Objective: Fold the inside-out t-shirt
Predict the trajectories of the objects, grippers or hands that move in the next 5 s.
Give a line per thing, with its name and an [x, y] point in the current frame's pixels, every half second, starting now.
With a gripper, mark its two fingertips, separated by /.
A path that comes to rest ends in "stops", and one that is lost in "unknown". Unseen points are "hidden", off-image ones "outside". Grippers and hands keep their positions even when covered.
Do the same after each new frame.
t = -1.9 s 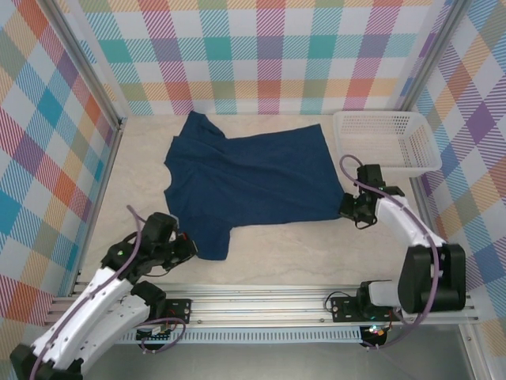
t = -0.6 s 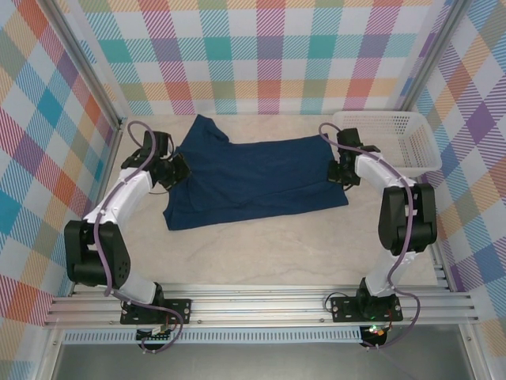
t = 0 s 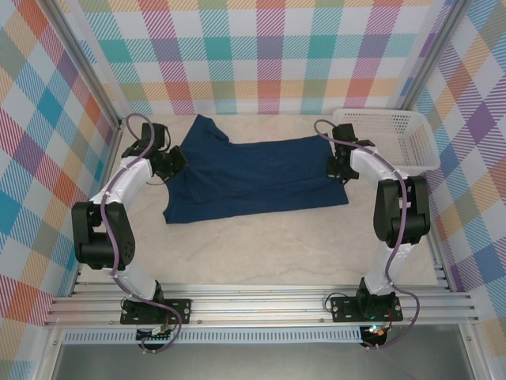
navy blue t-shirt: [248, 175] [248, 173] [248, 173] [248, 173] [248, 173] [248, 173] [248, 173] [248, 173] [247, 178] [246, 185] [244, 190]
robot's left gripper: [182, 166]/[182, 166] [183, 163]/[184, 163] [180, 168]/[190, 160] [195, 192]/[205, 185] [199, 195]/[202, 192] [201, 180]/[202, 180] [213, 158]/[218, 155] [197, 178]/[208, 171] [184, 216]/[197, 209] [173, 233]/[185, 223] [176, 204]/[189, 195]
robot's right gripper: [339, 174]/[340, 174] [331, 173]/[336, 173] [322, 172]/[335, 173] [308, 175]/[321, 176] [309, 178]/[321, 180] [309, 178]/[322, 180] [310, 178]/[323, 180] [312, 185]/[326, 187] [320, 199]/[334, 199] [325, 220]/[339, 220] [309, 191]/[322, 192]

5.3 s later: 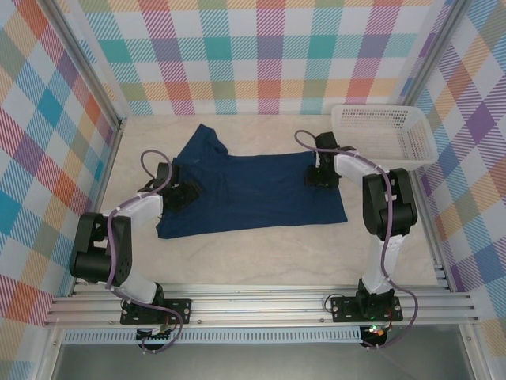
navy blue t-shirt: [244, 190] [244, 190] [246, 192] [247, 202] [247, 211] stops
robot's left gripper: [182, 201]/[195, 192] [186, 198]/[200, 189] [189, 206]/[202, 197] [186, 219]/[199, 209] [183, 182]/[198, 173] [185, 184]/[200, 176] [185, 185]/[200, 177] [186, 183]/[202, 175] stops
robot's right gripper: [309, 183]/[322, 183] [301, 178]/[315, 178] [307, 188]/[321, 187] [316, 205]/[332, 204] [316, 169]/[331, 167] [319, 179]/[333, 173] [319, 179]/[329, 176] [319, 178]/[321, 178] [312, 183]/[320, 181] [319, 174]/[328, 171] [319, 179]/[330, 176]

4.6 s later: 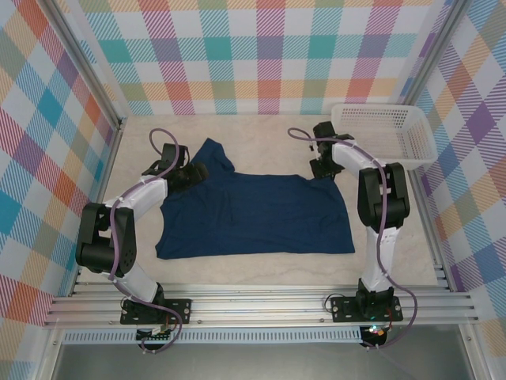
robot's left gripper: [187, 181]/[202, 173] [187, 181]/[202, 173] [188, 180]/[203, 173] [202, 156]/[216, 151] [210, 152]/[223, 148] [205, 143]/[219, 140] [209, 142]/[215, 141] [212, 140]/[212, 140] [206, 128]/[206, 128] [195, 137]/[195, 137] [185, 166]/[186, 166]
robot's right gripper: [320, 175]/[329, 172] [319, 179]/[329, 176] [324, 176]/[324, 176] [324, 176]/[324, 176] [324, 176]/[324, 176] [324, 176]/[324, 176] [324, 176]/[324, 176] [324, 175]/[324, 175] [328, 161]/[328, 161] [334, 171]/[334, 171] [336, 188]/[336, 188]

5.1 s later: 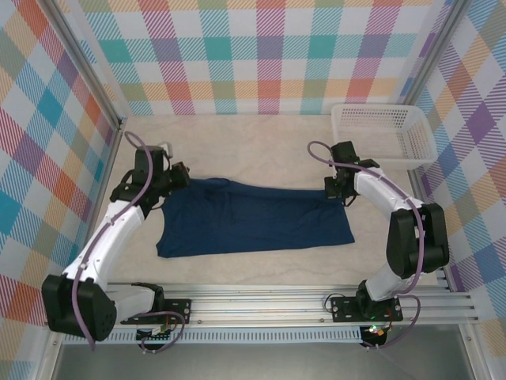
robot's left gripper: [184, 173]/[184, 173] [175, 195]/[175, 195] [180, 219]/[181, 219] [186, 236]/[186, 236] [183, 227]/[183, 227] [179, 233]/[179, 233] [182, 237]/[182, 237] [185, 243]/[190, 239] [187, 228]/[201, 220] [202, 218]/[207, 216] [212, 206]/[212, 206]
robot's right gripper: [337, 192]/[337, 192] [340, 197]/[340, 197] [341, 207]/[343, 207] [323, 200]/[334, 201] [321, 216]/[329, 217] [314, 209]/[322, 211] [294, 218]/[300, 218] [268, 210]/[275, 209] [265, 210]/[273, 209] [268, 211]/[276, 210] [271, 212]/[280, 211]

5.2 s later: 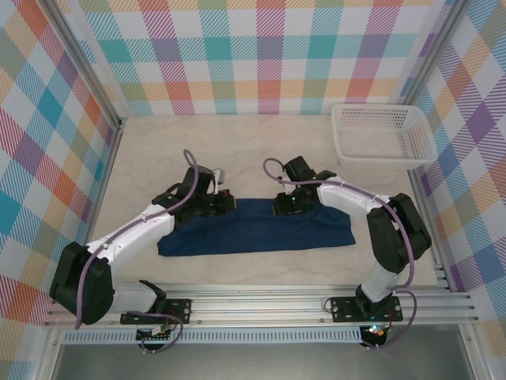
robot's left gripper: [233, 203]/[233, 203] [243, 227]/[250, 227] [206, 208]/[219, 206] [169, 211]/[181, 202] [173, 204]/[180, 199] [174, 189]/[176, 187] [173, 187]/[179, 183] [165, 185]/[178, 175] [160, 207]/[179, 193] [164, 220]/[185, 207] [166, 221]/[185, 207]
robot's right gripper: [278, 211]/[286, 209] [290, 201]/[299, 201] [257, 218]/[266, 216] [221, 209]/[229, 206] [217, 210]/[219, 210] [216, 208]/[216, 208] [195, 221]/[197, 219] [211, 224]/[217, 221] [235, 210]/[244, 207] [244, 218]/[253, 216] [266, 214]/[275, 214]

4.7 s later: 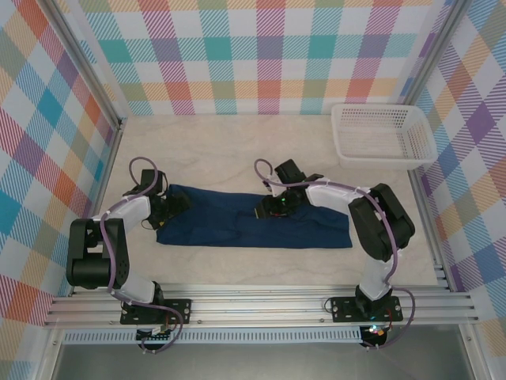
robot's left gripper: [165, 220]/[185, 207] [166, 220]/[185, 207] [167, 220]/[186, 207] [168, 221]/[185, 209] [181, 230]/[197, 219] [171, 232]/[191, 219] [162, 224]/[184, 213] [168, 228]/[191, 220] [179, 223]/[187, 220] [185, 219]/[186, 219] [166, 204]/[166, 203]
robot's right gripper: [257, 216]/[267, 215] [270, 204]/[280, 204] [308, 199]/[318, 203] [320, 194]/[331, 198] [311, 182]/[323, 184] [306, 175]/[318, 177] [303, 178]/[315, 179] [303, 180]/[314, 182] stops

